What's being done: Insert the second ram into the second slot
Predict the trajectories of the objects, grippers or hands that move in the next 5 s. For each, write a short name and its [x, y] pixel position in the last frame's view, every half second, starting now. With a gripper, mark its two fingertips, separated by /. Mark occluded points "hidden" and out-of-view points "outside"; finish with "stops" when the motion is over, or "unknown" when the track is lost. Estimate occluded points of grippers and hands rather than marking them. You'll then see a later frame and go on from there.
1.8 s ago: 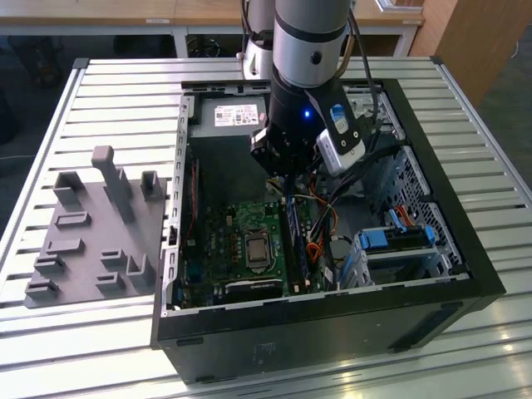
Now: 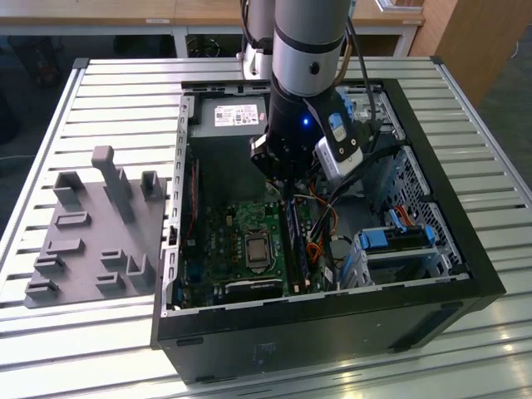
black RAM stick: [289, 205] [289, 206] [288, 207] [288, 209] [288, 212] [289, 215] [289, 217] [290, 219] [290, 221] stops
robot gripper: [286, 201]/[291, 201] [286, 202]/[291, 202] [285, 203]/[290, 203] [285, 204]/[290, 204] [285, 208]/[290, 208] [286, 211]/[291, 211] [286, 213]/[291, 213] [286, 215]/[291, 215] [287, 217]/[292, 217] stops

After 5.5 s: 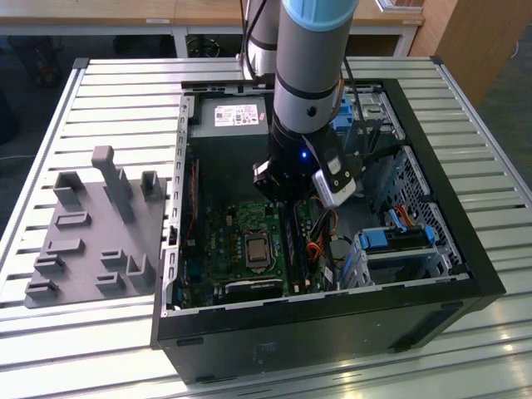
black RAM stick: [290, 226] [291, 227] [291, 228] [290, 229] [290, 230] [290, 231] [290, 232] [291, 234] [292, 236] stops
robot gripper: [288, 222]/[293, 222] [288, 223]/[293, 223] [288, 224]/[293, 224] [288, 225]/[293, 225] [288, 226]/[293, 226] [288, 227]/[293, 227] [288, 227]/[293, 227] [288, 230]/[293, 230] [290, 232]/[295, 232] stops

